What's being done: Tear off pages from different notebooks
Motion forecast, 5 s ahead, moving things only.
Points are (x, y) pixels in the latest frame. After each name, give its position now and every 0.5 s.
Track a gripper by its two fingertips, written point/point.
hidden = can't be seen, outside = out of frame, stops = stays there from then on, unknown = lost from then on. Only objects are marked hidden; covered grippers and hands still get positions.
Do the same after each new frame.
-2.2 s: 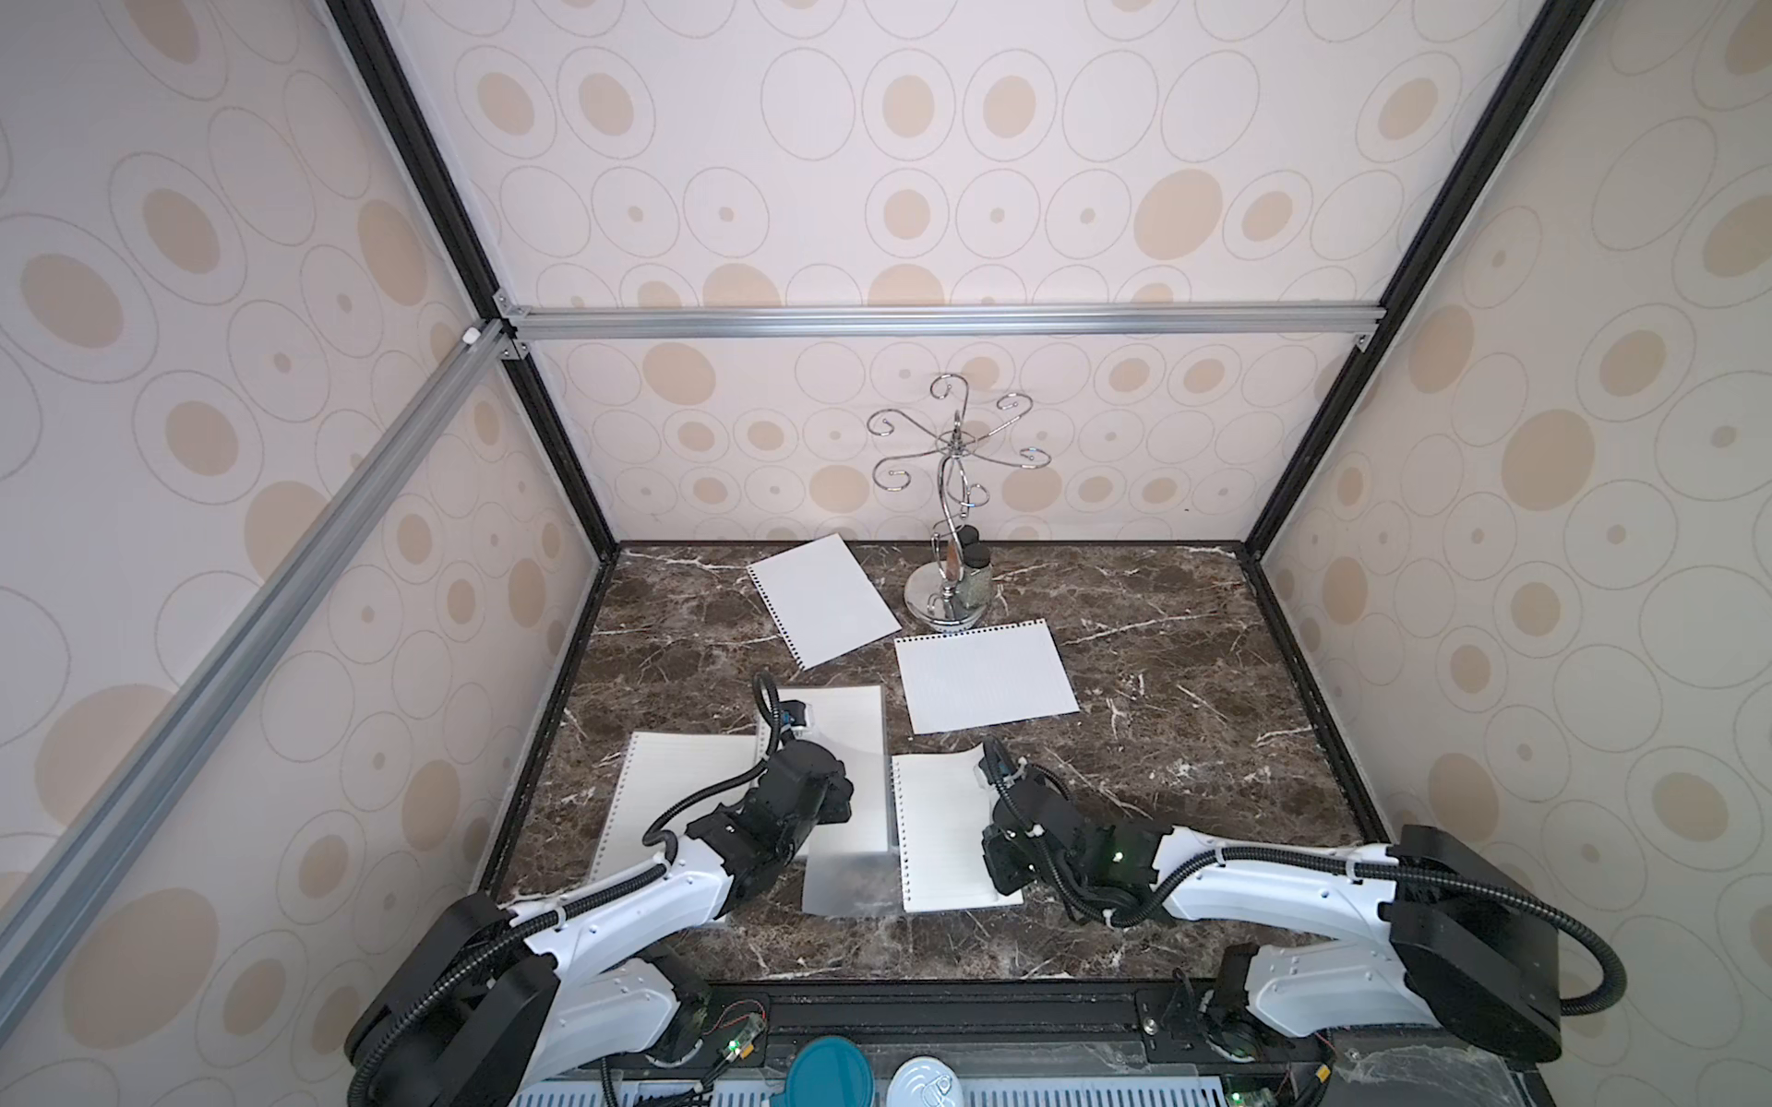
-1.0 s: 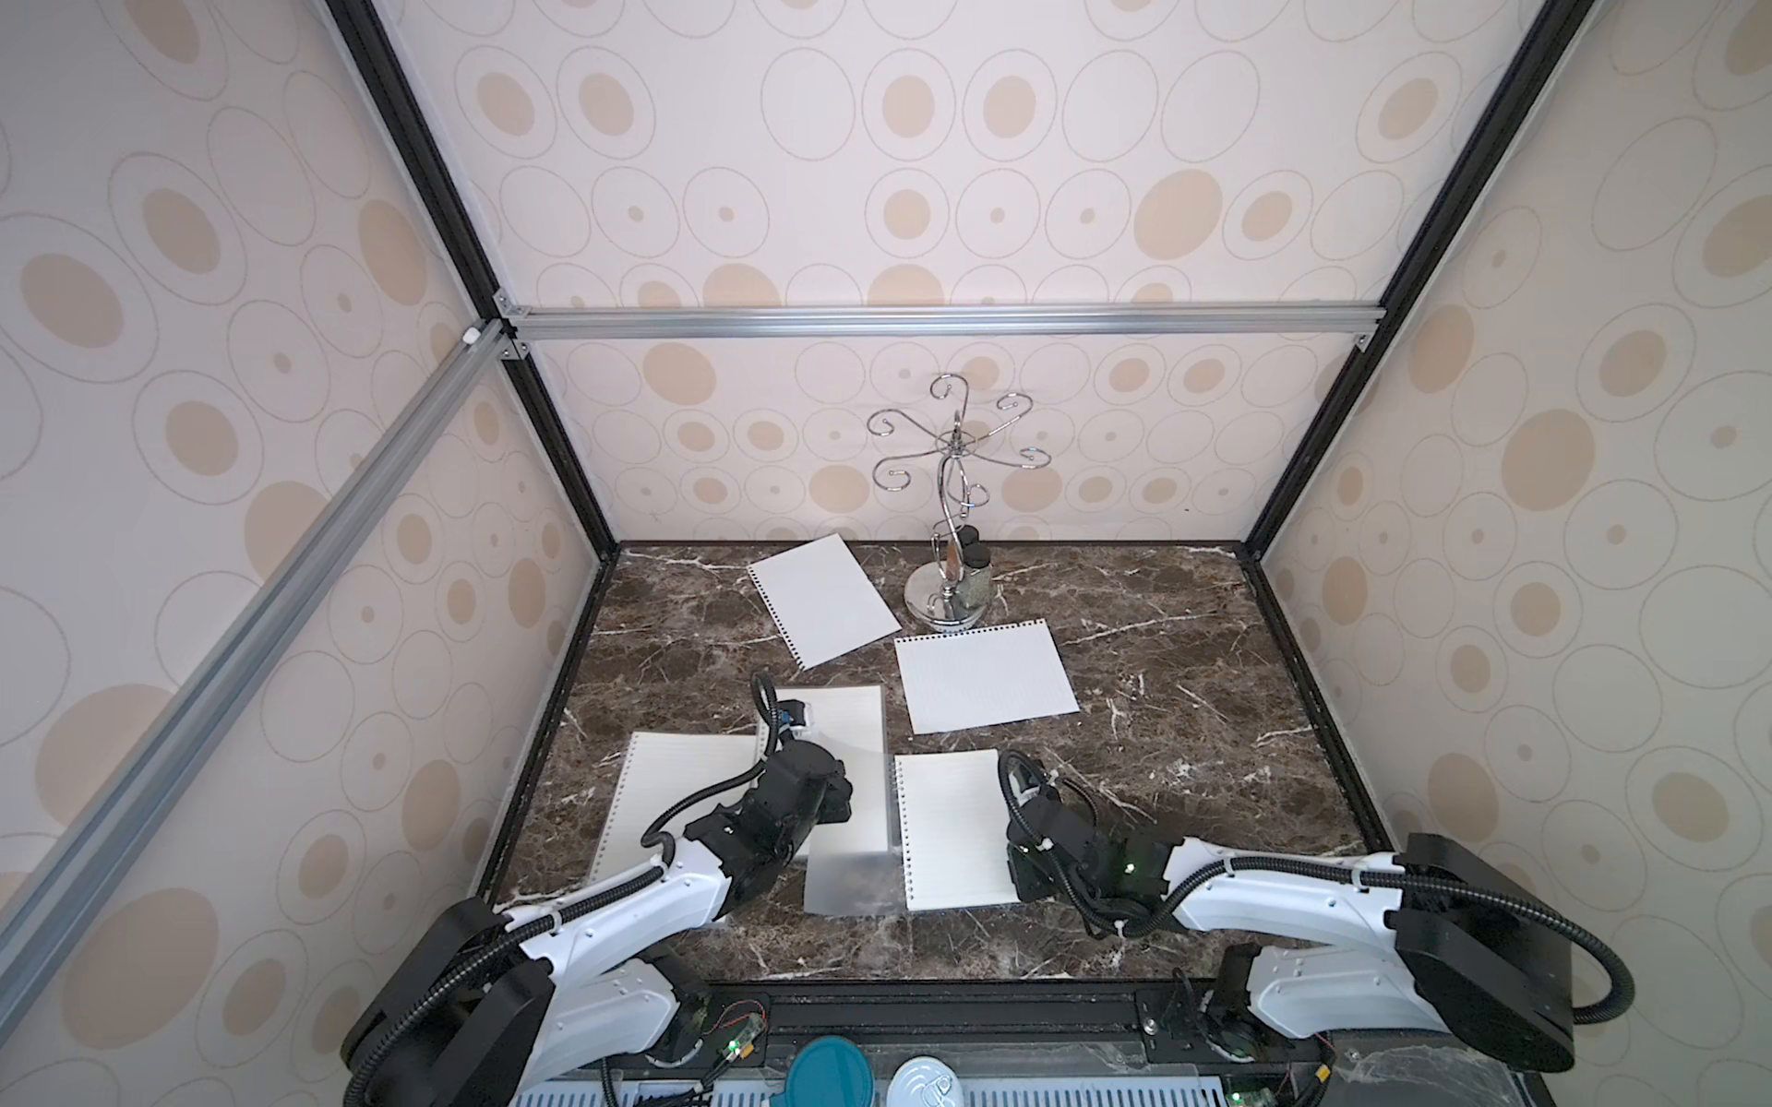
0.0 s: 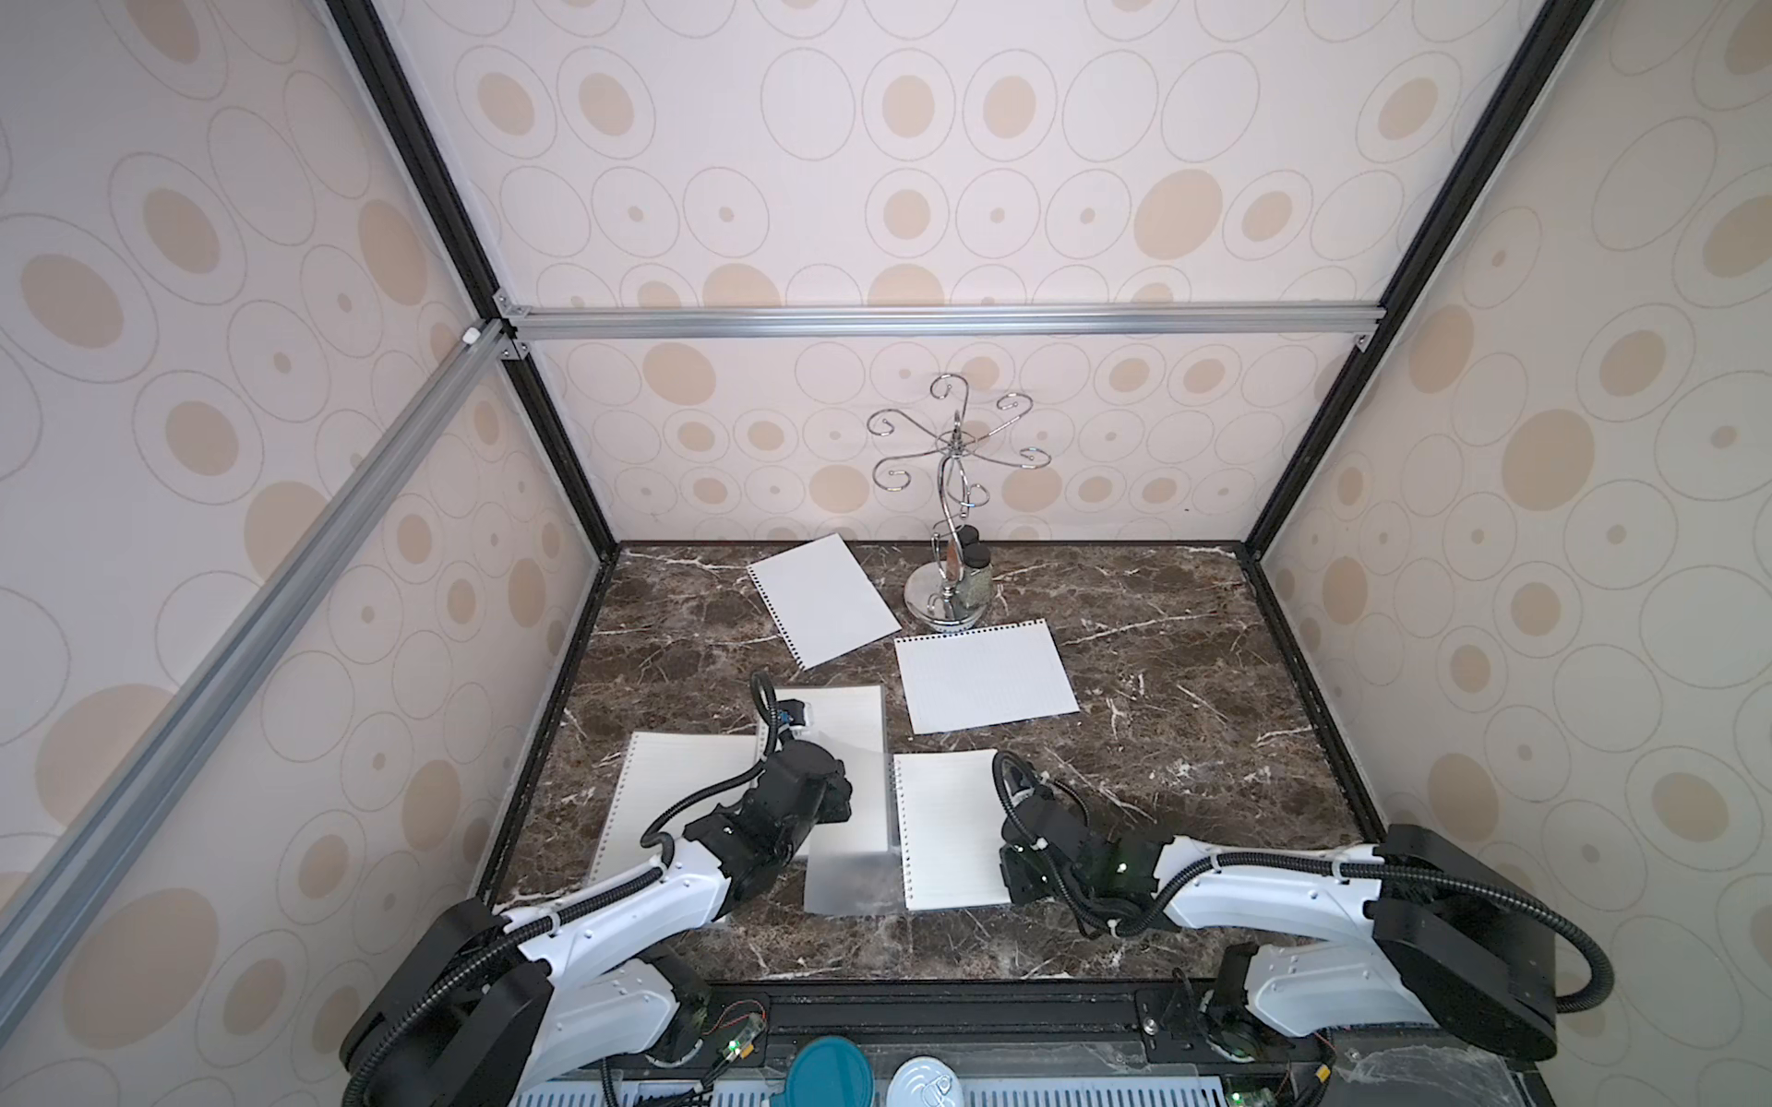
robot's right gripper: (1004, 853)/(1013, 850) (1000, 852)/(1000, 852) (989, 841)/(989, 841) (1008, 852)/(1019, 850) (1011, 879)/(1027, 877) stops

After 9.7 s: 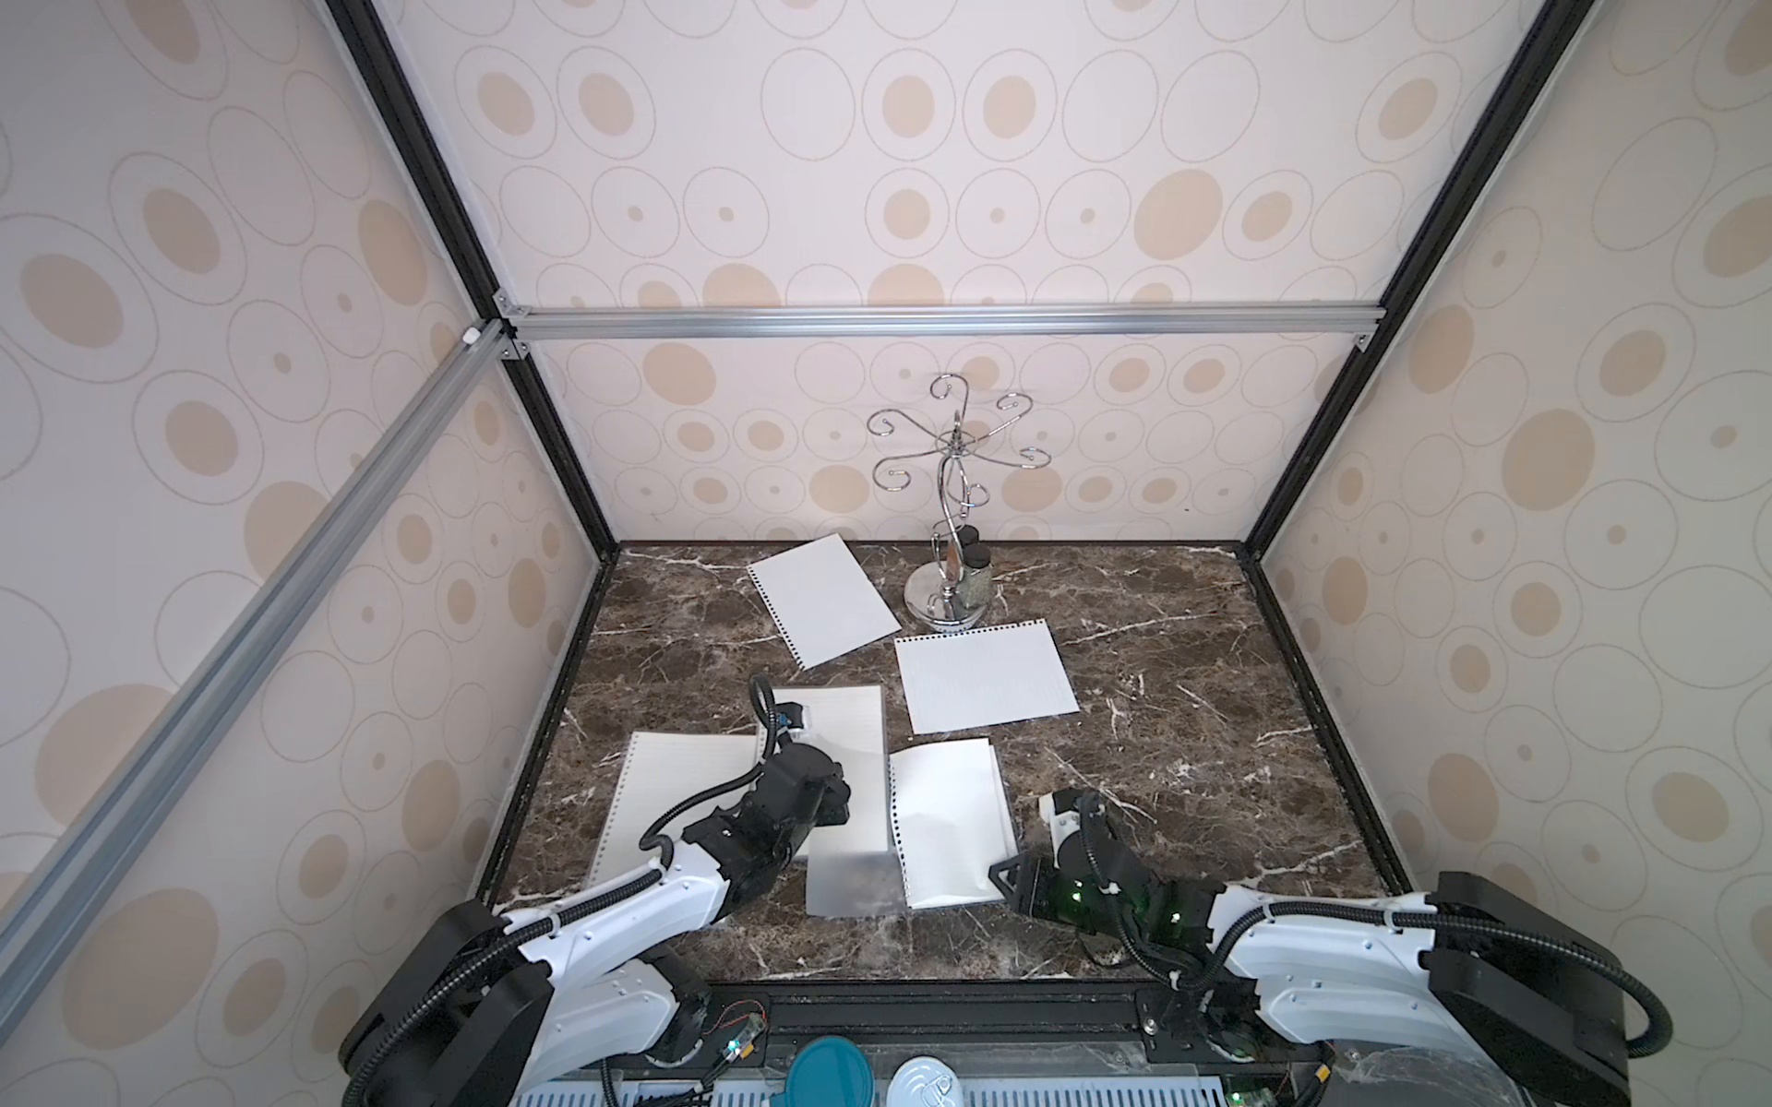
robot's right gripper: (991, 874)/(1008, 878) (980, 857)/(1001, 863) (965, 833)/(987, 835) (964, 823)/(984, 825) (1005, 845)/(1026, 847) (1008, 878)/(1026, 880) (997, 875)/(1014, 877) (976, 857)/(995, 862) (961, 826)/(978, 836) (975, 804)/(997, 816) (961, 791)/(972, 797)

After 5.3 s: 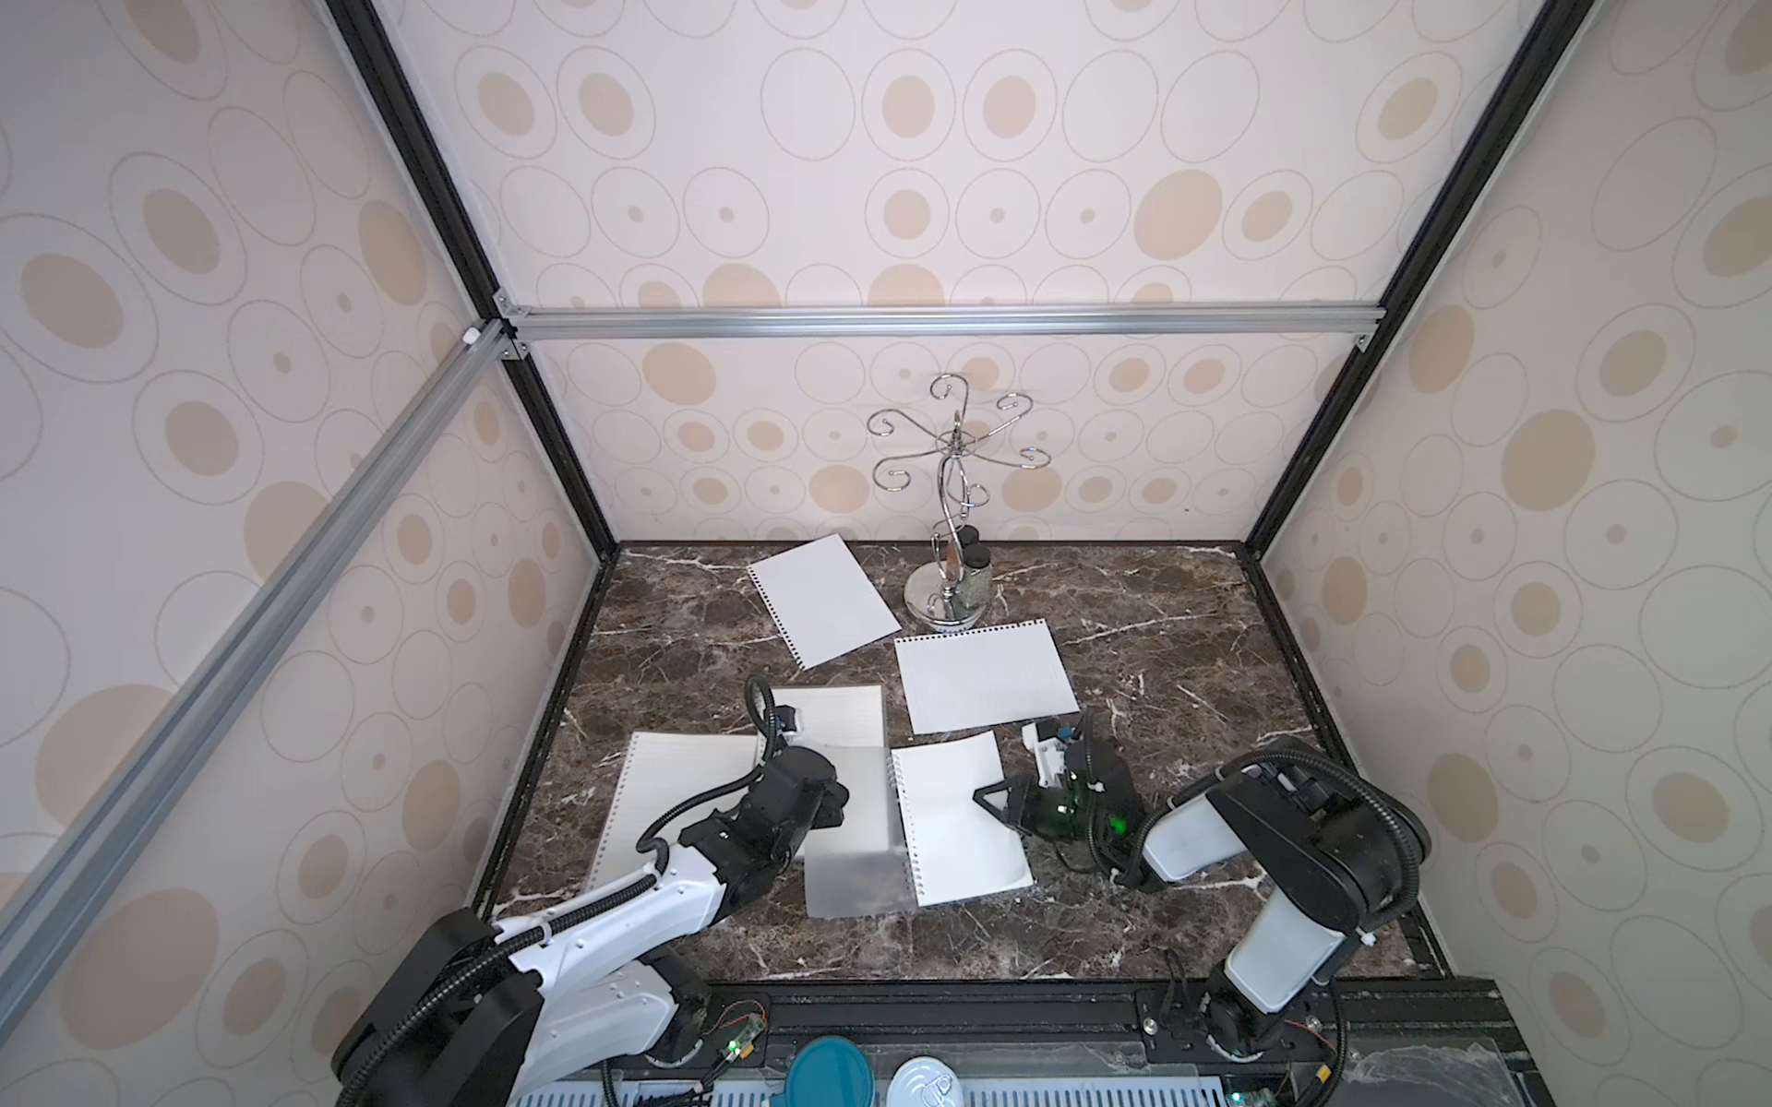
spiral notebook with translucent cover: (925, 827) (900, 794) (890, 793) (919, 786) (1006, 816) (1099, 813) (1075, 811) stops
white notebook page: (961, 816) (986, 786) (1027, 797) (1091, 775) (1158, 740) (1163, 672) (1141, 666) stops
robot's left gripper: (817, 769)/(819, 769) (803, 763)/(804, 763) (785, 763)/(787, 762) (846, 718)/(848, 718) (978, 726)/(979, 726) (1013, 725)/(1015, 725) (1008, 720)/(1019, 718) (1030, 730)/(1079, 724) (953, 657)/(1034, 667) (652, 726)/(732, 707) (631, 698)/(706, 677)
robot's right gripper: (980, 795)/(980, 795) (1010, 773)/(1010, 773) (1051, 786)/(1051, 786) (1108, 762)/(1108, 762) (1194, 731)/(1194, 731) (1196, 642)/(1196, 642) (1171, 623)/(1183, 637) (1218, 628)/(1255, 672) (1269, 692)/(1329, 744) (1186, 716)/(1255, 736) (1141, 691)/(1209, 693)

